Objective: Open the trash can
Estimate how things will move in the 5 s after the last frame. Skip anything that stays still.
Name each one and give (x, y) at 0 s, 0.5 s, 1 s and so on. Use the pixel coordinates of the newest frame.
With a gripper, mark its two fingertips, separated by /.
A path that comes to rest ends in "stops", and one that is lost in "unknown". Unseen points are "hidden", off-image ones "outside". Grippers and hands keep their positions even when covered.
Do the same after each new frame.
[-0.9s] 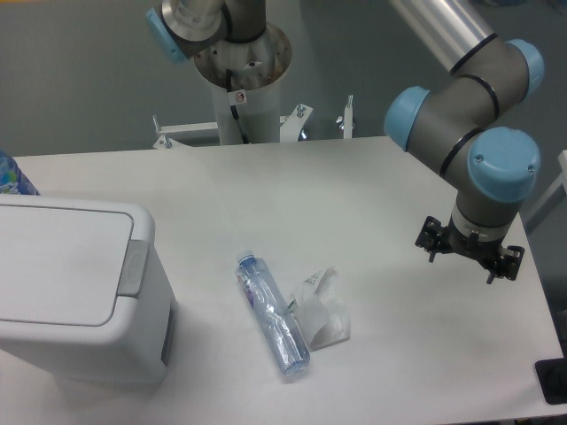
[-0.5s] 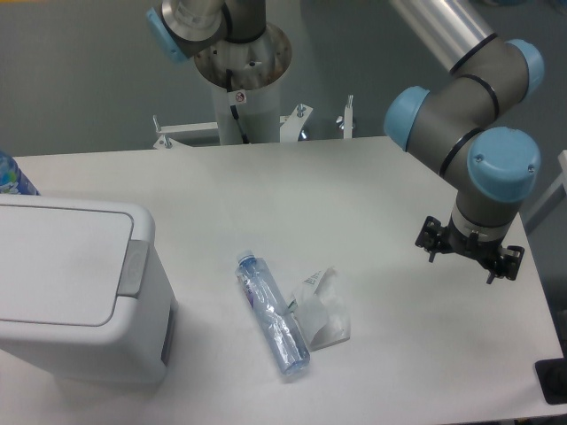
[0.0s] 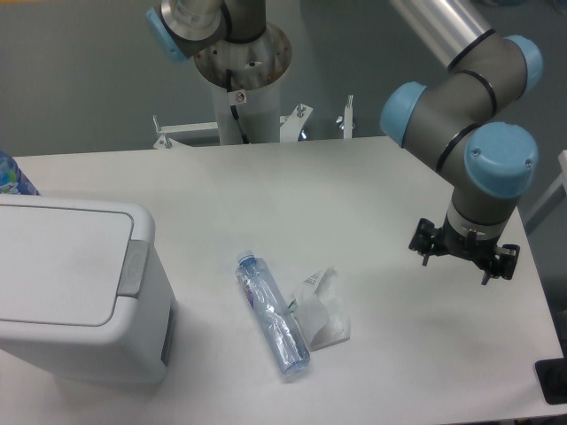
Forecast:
gripper: (484, 278)/(429, 262) (460, 293)/(404, 278) (438, 302)/(380, 285) (384, 300)/(321, 295) (338, 297)/(272, 295) (248, 289)/(177, 278) (216, 291)/(146, 279) (217, 294)/(147, 283) (208, 297)/(140, 286) (206, 297)/(137, 286) (244, 295)/(172, 287)

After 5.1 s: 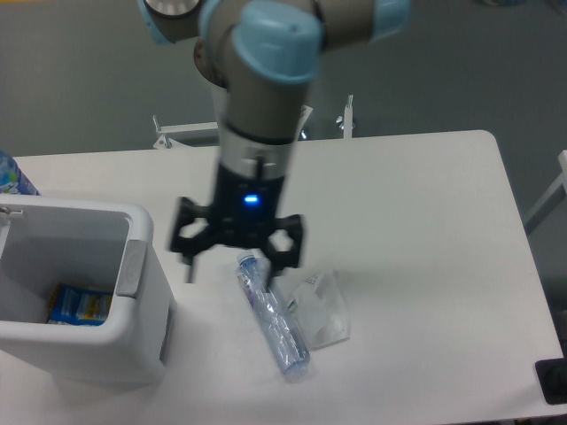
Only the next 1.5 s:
gripper: (259, 295)/(187, 287) (403, 290)/(338, 284) (477, 283)/(418, 270) (495, 272)/(440, 253)

